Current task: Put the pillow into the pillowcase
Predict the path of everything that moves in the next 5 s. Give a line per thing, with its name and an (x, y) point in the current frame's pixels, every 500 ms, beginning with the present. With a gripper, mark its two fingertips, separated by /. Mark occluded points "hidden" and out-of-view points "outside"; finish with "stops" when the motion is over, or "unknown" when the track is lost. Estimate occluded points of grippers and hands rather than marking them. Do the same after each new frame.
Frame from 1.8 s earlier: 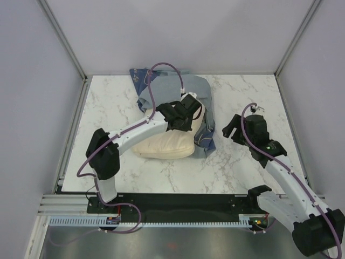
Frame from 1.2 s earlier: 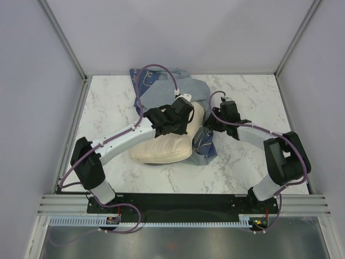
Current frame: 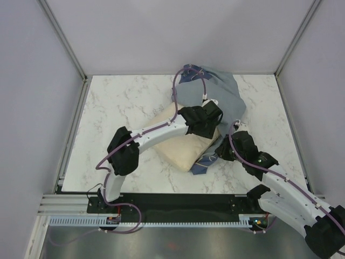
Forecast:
cream pillow: (190, 131) (192, 132) (194, 134) (198, 136) (206, 139) (213, 142) (219, 144) (220, 139) (221, 140) (221, 141) (215, 139)
blue pillowcase with fish print: (208, 113) (209, 114) (210, 114) (211, 116) (212, 118) (213, 121) (214, 123) (214, 124) (214, 125) (213, 126) (210, 126)
robot's left gripper: (197, 131)/(209, 135) (159, 120)/(175, 119) (145, 126)/(157, 120) (171, 151)/(178, 151) (154, 146)/(166, 142) (154, 147)/(166, 143) (174, 147)/(186, 146) (182, 149)/(193, 147) (182, 156)/(182, 156) (174, 159)/(174, 159) (169, 160)/(169, 160)
robot's right gripper: (215, 151)/(218, 151) (206, 142)/(222, 142) (188, 134)/(205, 131) (188, 133)/(206, 130) (181, 148)/(198, 142) (195, 147)/(195, 147) (204, 140)/(204, 140) (206, 130)/(206, 130) (208, 129)/(208, 129) (204, 137)/(204, 137) (199, 127)/(199, 127)

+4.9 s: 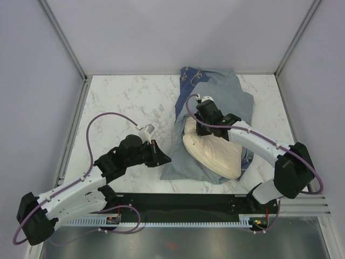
cream pillow: (216, 139) (210, 140) (201, 144) (195, 140) (189, 132) (187, 123) (185, 116) (184, 112) (185, 97) (169, 106) (164, 122)
blue pillowcase with fish print: (211, 126) (208, 126) (205, 126) (200, 124) (197, 120) (197, 117) (199, 113) (198, 111) (190, 106) (171, 117) (175, 119)
robot's left gripper: (171, 160)/(171, 160) (166, 161)/(166, 161) (157, 150)/(157, 150) (145, 136)/(145, 136) (138, 123)/(142, 120) (134, 140)/(143, 133) (152, 146)/(161, 138) (165, 126)/(165, 126) (163, 93)/(163, 93) (154, 78)/(154, 78) (142, 126)/(142, 126)
robot's right gripper: (199, 130)/(199, 130) (187, 130)/(199, 126) (178, 156)/(193, 144) (170, 153)/(184, 141) (169, 151)/(178, 141) (172, 127)/(172, 127) (170, 122)/(170, 122) (175, 121)/(175, 121) (179, 92)/(179, 92) (165, 100)/(171, 97) (171, 112)/(184, 105)

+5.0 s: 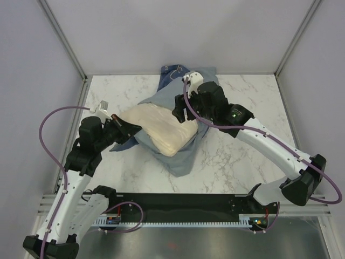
cream pillow: (164, 123) (160, 127) (156, 130) (152, 133) (153, 131) (153, 117) (154, 92) (162, 80) (161, 86) (166, 92) (181, 98)
blue pillowcase with fish print: (175, 119) (176, 119) (175, 119) (173, 121) (174, 120) (169, 115) (155, 106) (147, 99) (145, 103) (152, 105) (172, 105)
robot's left gripper: (141, 127)/(141, 127) (131, 138)/(131, 138) (128, 137)/(128, 137) (127, 138)/(127, 138) (126, 138)/(126, 138) (124, 122)/(124, 122) (118, 54)/(118, 54) (107, 30)/(107, 30) (90, 15)/(90, 15) (98, 44)/(98, 44) (85, 20)/(85, 20)
robot's right gripper: (172, 113)/(185, 106) (179, 117)/(190, 111) (177, 114)/(188, 106) (163, 125)/(174, 114) (170, 115)/(181, 106) (178, 103)/(178, 103) (186, 72)/(186, 72) (180, 65)/(180, 65) (195, 69)/(195, 69) (206, 48)/(206, 48) (194, 76)/(194, 76)

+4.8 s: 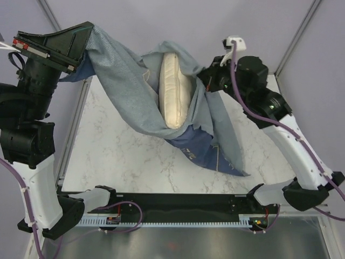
cream pillow: (176, 97) (191, 99) (198, 104) (159, 141) (142, 130) hidden hidden hidden hidden hidden hidden
blue pillowcase with fish print: (166, 106) (186, 103) (198, 104) (160, 136) (144, 129) (150, 130) (159, 134) (167, 140) (172, 146) (175, 148) (176, 148)
robot's left gripper: (88, 20)/(88, 20) (99, 29)/(99, 29) (128, 48)/(128, 48) (96, 83)/(96, 83) (77, 63)/(77, 63) outside (206, 31)/(206, 31) (230, 123)/(230, 123) (237, 117)/(237, 117) (256, 129)/(271, 136) (176, 83)/(192, 83)
robot's right gripper: (200, 72)/(200, 72) (226, 42)/(226, 42) (221, 53)/(221, 53) (188, 100)/(189, 100) (193, 110)/(203, 107) (157, 131)/(161, 130) (165, 107)/(169, 108) (190, 106)/(193, 107) (242, 85)/(250, 91) (274, 75)/(290, 84) (243, 95)/(255, 101)

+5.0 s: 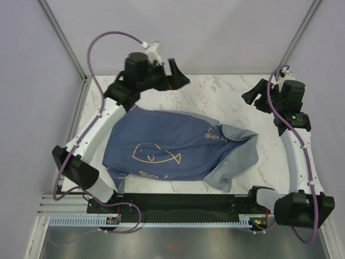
blue pillowcase with fish print: (176, 148) (176, 148) (176, 148) (178, 140) (178, 135) (180, 126) (183, 123) (183, 123) (188, 123) (192, 122) (193, 122)
robot's left gripper: (176, 83)/(191, 83) (135, 109)/(149, 102) (127, 112)/(140, 102) (119, 103)/(133, 93) (117, 112)/(127, 101) (131, 101)/(131, 101) (111, 92)/(119, 83) (125, 104)/(136, 96) (129, 109)/(141, 102) (153, 116)/(166, 113) (168, 121)/(182, 121)
robot's right gripper: (242, 95)/(254, 101) (206, 116)/(216, 118) (206, 123)/(206, 123) (206, 98)/(206, 98) (205, 98)/(205, 98) (205, 84)/(206, 84) (217, 86)/(231, 89) (227, 123)/(238, 127) (256, 124)/(256, 124) (275, 134)/(284, 146) (243, 90)/(254, 97)

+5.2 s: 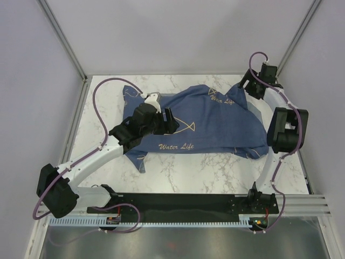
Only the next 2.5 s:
robot's left gripper: (165, 125)/(179, 125) (163, 132)/(176, 132) (158, 129)/(172, 129) (131, 126)/(147, 124) (116, 141)/(130, 141) (116, 144)/(130, 144)
robot's right gripper: (238, 86)/(250, 93) (243, 87)/(243, 87) (260, 71)/(271, 81) (248, 74)/(261, 82) (244, 115)/(258, 119) (242, 121)/(257, 125)

